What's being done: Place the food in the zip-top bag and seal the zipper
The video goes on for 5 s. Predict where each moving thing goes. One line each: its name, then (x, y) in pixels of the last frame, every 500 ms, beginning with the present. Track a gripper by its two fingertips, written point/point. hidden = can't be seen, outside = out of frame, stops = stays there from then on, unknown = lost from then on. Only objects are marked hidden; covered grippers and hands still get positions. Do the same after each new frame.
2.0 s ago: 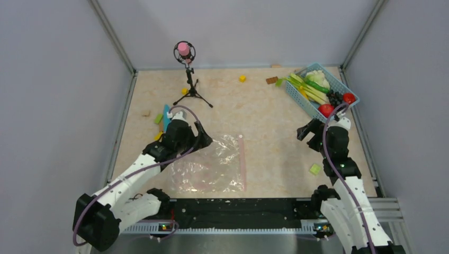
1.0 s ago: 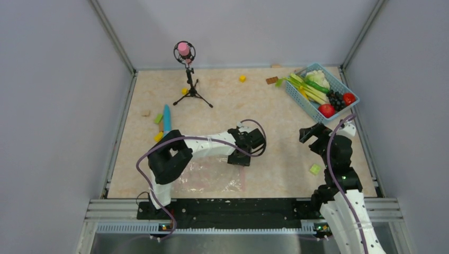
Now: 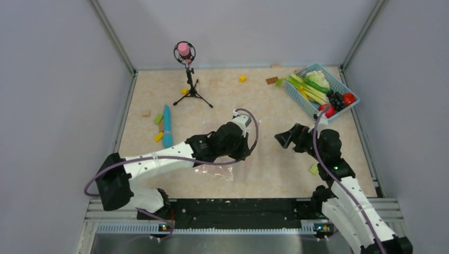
clear zip-top bag: (223, 150) (231, 145) (230, 145) (230, 145) (229, 145) (226, 149) (223, 153) (228, 153) (236, 150) stops
robot's left gripper: (249, 153)/(249, 153) (248, 149)/(248, 149) (249, 149)/(249, 149) (247, 147)/(247, 147) (248, 147)/(248, 147) (246, 146)/(246, 146) (243, 147)/(253, 150) (237, 145)/(237, 145) (220, 138)/(220, 138) (222, 145)/(224, 146) (225, 150)/(235, 152)
robot's right gripper: (276, 135)/(290, 137) (255, 137)/(273, 136) (254, 126)/(273, 127) (255, 126)/(274, 126) (253, 129)/(272, 129) (258, 132)/(258, 132) (248, 138)/(248, 138) (261, 136)/(262, 136) (261, 126)/(262, 126) (261, 128)/(261, 128) (260, 130)/(260, 130)

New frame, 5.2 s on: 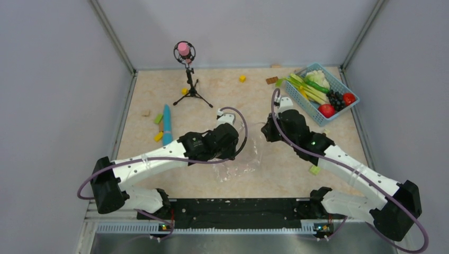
clear zip-top bag: (239, 149) (242, 143) (245, 137) (247, 131) (228, 125) (223, 125) (211, 124) (204, 124) (207, 126) (211, 129) (213, 131)
light blue basket: (322, 94) (322, 94) (322, 94) (322, 94) (322, 94) (322, 94) (322, 94) (321, 98) (316, 106) (295, 120) (296, 120)
dark grape bunch: (336, 100) (336, 100) (336, 100) (336, 100) (336, 100) hidden hidden hidden hidden hidden (302, 134)
green chili pepper: (315, 85) (315, 85) (315, 85) (315, 85) (315, 85) (315, 85) (315, 85) hidden hidden (293, 110) hidden
celery stalk: (304, 88) (304, 88) (304, 88) (304, 88) (304, 88) (304, 88) (304, 88) (303, 90) (298, 95) (283, 106) (284, 106)
cauliflower: (318, 79) (318, 79) (318, 79) (318, 79) (318, 79) (318, 79) (318, 79) (319, 84) (317, 93) (302, 107) (303, 107)
round red tomato: (326, 110) (326, 110) (326, 110) (326, 110) (326, 110) hidden (326, 110) hidden hidden (285, 138) (285, 138)
small red pepper: (349, 98) (349, 98) (349, 98) (349, 98) (349, 98) (349, 98) (349, 98) (345, 105) (340, 116) hidden (311, 140)
yellow corn cob: (304, 94) (304, 94) (304, 94) (304, 94) (304, 94) (304, 94) (304, 94) (302, 97) (300, 101) hidden (277, 120)
small cream cylinder: (325, 133) (325, 133) (325, 133) (325, 133) (325, 133) hidden (325, 133) (325, 133) (328, 139) (339, 163) (346, 168)
robot's left gripper: (227, 151)/(235, 152) (230, 149)/(239, 150) (233, 136)/(245, 136) (237, 135)/(237, 135) (226, 125)/(226, 125) (213, 125)/(213, 125) (206, 123)/(206, 123) (186, 123)/(186, 123) (203, 126)/(203, 126) (209, 126)/(209, 126) (213, 126)/(213, 126)
robot's right gripper: (262, 129)/(262, 129) (261, 127)/(261, 127) (267, 121)/(267, 121) (267, 122)/(268, 122) (263, 130)/(273, 128) (263, 118)/(283, 110) (302, 104)/(322, 105) (299, 113)/(316, 113) (278, 126)/(293, 127) (260, 134)/(277, 132) (289, 113)/(307, 115)

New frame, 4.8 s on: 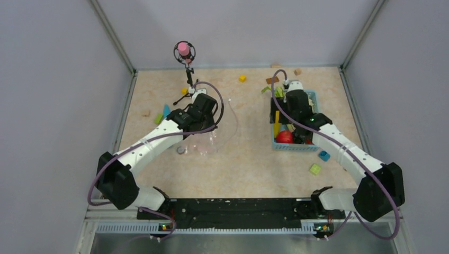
clear zip-top bag: (212, 130) (213, 132) (215, 133) (218, 133) (219, 134) (228, 133) (218, 129) stops
dark grape bunch: (302, 134) (302, 135) (302, 134) (270, 122) (247, 125) (239, 120) (202, 147) (199, 149) stops
green chili pepper: hidden (294, 112) (294, 112) (295, 112) hidden hidden hidden (298, 118) (299, 118) (300, 119) (304, 116)
celery stalk: (283, 106) (284, 107) (286, 109) (287, 110) (288, 113) stops
robot's left gripper: (212, 127)/(212, 127) (215, 129)/(215, 129) (219, 130)/(219, 130) (225, 133)/(225, 133) (228, 131)/(228, 131) (236, 131)/(236, 131) (220, 119)/(220, 119) (216, 121)/(216, 121) (216, 122)/(216, 122) (217, 122)/(217, 122) (219, 124)/(219, 124)
robot's right gripper: (271, 115)/(289, 114) (290, 126)/(307, 129) (301, 130)/(302, 130) (278, 114)/(279, 114) (240, 127)/(241, 127) (239, 112)/(241, 112) (234, 119)/(248, 111) (274, 97)/(293, 95) (285, 105)/(296, 103) (293, 103)/(296, 102) (303, 93)/(306, 93)

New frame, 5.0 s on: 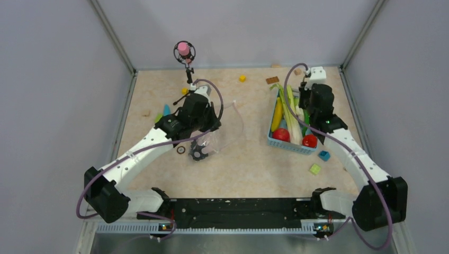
clear zip-top bag: (217, 131) (218, 131) (217, 131) (215, 133) (214, 133) (212, 135) (210, 137) (210, 137) (217, 135) stops
green chili pepper: (304, 116) (284, 85) (234, 115) (229, 129) (230, 126) (225, 129) (218, 135) (219, 138) (229, 137) stops
robot's right gripper: (302, 92)/(306, 92) (282, 75)/(286, 73) (232, 108)/(234, 105) (227, 120)/(230, 119) (233, 113)/(235, 114) (224, 122)/(227, 122) (220, 122)/(224, 122) (219, 127)/(236, 121) (244, 107)/(265, 102) (252, 124)/(269, 121) (249, 125)/(265, 124)

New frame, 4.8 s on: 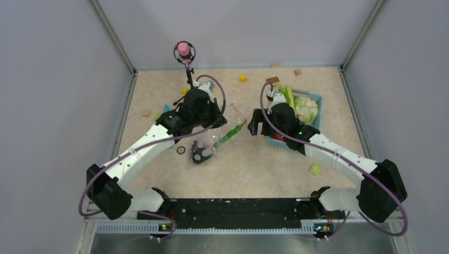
clear zip-top bag: (218, 133) (218, 133) (219, 132) (224, 123) (229, 115) (225, 113) (226, 118) (227, 119) stops
dark grape bunch: (201, 152) (201, 152) (204, 151) (215, 145) (227, 139) (213, 136) (207, 137) stops
green chili pepper: (230, 135) (230, 135) (231, 132) (229, 122) (228, 111) (219, 108) (224, 110) (227, 111) (229, 113) stops
robot's left gripper: (226, 121)/(226, 121) (226, 121)/(226, 121) (227, 121)/(227, 121) (227, 121)/(227, 121) (221, 111)/(221, 111) (211, 103)/(211, 103) (222, 111)/(222, 111) (224, 109)/(224, 109) (224, 113)/(224, 113) stops
robot's right gripper: (249, 126)/(265, 124) (248, 123)/(261, 122) (245, 130)/(249, 129) (244, 125)/(244, 125) (240, 99)/(240, 99) (245, 106)/(245, 105) (252, 116)/(265, 113) (283, 102)/(303, 104) (279, 116)/(297, 117) (284, 115)/(295, 115) (292, 112)/(295, 112)

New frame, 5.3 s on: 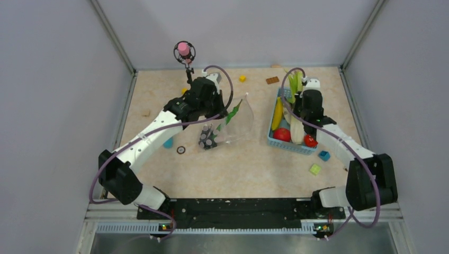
celery stalk: (296, 107) (300, 96) (287, 84) (249, 85) (235, 97) (233, 116) (235, 125) (239, 128) (241, 129) stops
robot's right gripper: (296, 105)/(299, 105) (299, 94)/(302, 94) (283, 84)/(286, 83) (246, 83)/(248, 82) (230, 98)/(232, 97) (222, 107)/(235, 101) (222, 105)/(236, 100) (236, 107)/(254, 100) (249, 128)/(265, 121) (252, 128)/(268, 122) (255, 125)/(267, 122)

